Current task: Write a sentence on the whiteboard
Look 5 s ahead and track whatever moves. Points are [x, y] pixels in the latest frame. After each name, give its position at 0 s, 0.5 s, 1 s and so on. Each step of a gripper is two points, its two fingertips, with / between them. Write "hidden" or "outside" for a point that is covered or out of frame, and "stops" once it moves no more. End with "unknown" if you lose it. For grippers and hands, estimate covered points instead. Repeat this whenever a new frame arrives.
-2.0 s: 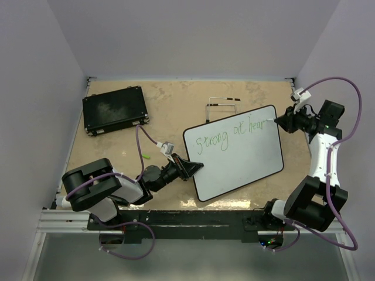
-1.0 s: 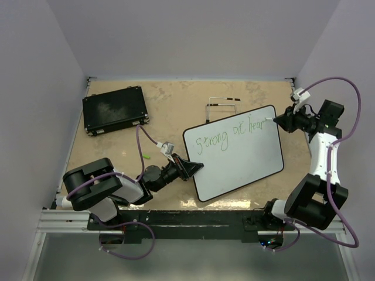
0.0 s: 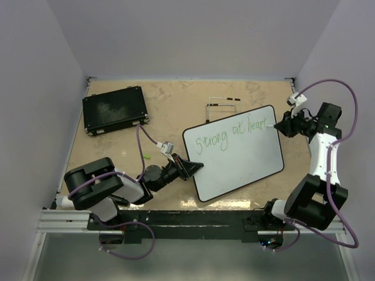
white marker with green tip: [275, 126] [274, 126] [268, 129] [255, 135] [246, 134] [235, 145] [232, 154] [233, 157] [230, 157] [230, 160] [230, 160]
robot's right gripper: [276, 125]/[277, 124] [278, 117]/[280, 116] [266, 131]/[268, 129] [252, 136]/[253, 134] [251, 130]/[252, 128] [232, 147]/[232, 144] [233, 155]/[233, 152] [233, 156]/[233, 154] [231, 156]/[231, 154] [231, 160]/[230, 158] [231, 161]/[231, 158]

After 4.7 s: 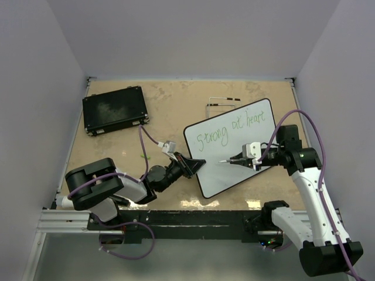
white marker with green tip: [230, 161] [230, 159] [229, 157] [224, 155] [223, 152] [221, 154] [221, 158] [224, 155] [224, 153] [225, 155] [227, 155]
robot's right gripper: [231, 161]/[231, 159] [230, 160]/[230, 158] [230, 157]/[230, 155] [224, 157]/[225, 154] [222, 153]/[222, 150] [220, 155]/[220, 153] [221, 158]/[221, 155] [224, 156]/[224, 153] [223, 153]/[224, 151] [224, 155]/[225, 153] [226, 155]/[226, 153]

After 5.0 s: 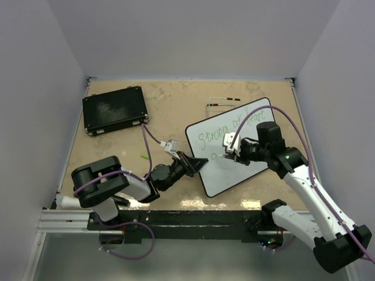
white marker with green tip: [227, 155] [228, 152] [228, 149] [229, 146] [228, 146] [227, 147] [226, 149] [227, 154] [229, 153] [230, 150] [231, 147]
robot's right gripper: [226, 155]/[226, 153] [227, 149]/[228, 146] [230, 147]/[231, 145] [228, 146]/[229, 143] [227, 146]/[228, 144] [226, 146]/[226, 144] [226, 149]/[226, 147] [227, 154]/[227, 152] [228, 153]/[229, 151] [230, 148]/[231, 146] [230, 148]/[231, 146]

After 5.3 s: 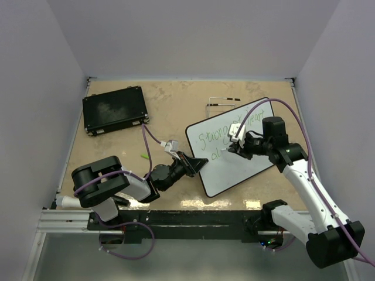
white marker with green tip: [230, 149] [229, 149] [230, 151] [230, 150] [230, 147] [232, 150] [233, 151] [233, 148] [236, 143] [240, 142] [238, 146]
robot's right gripper: [229, 149]/[230, 147] [228, 149]/[229, 147] [229, 152]/[230, 150] [230, 151]/[230, 149] [230, 147]/[230, 144] [232, 150]/[232, 148] [232, 152]/[233, 150] [232, 147]/[233, 145] [234, 142]/[235, 139] [239, 142]/[240, 140] [237, 147]/[238, 145]

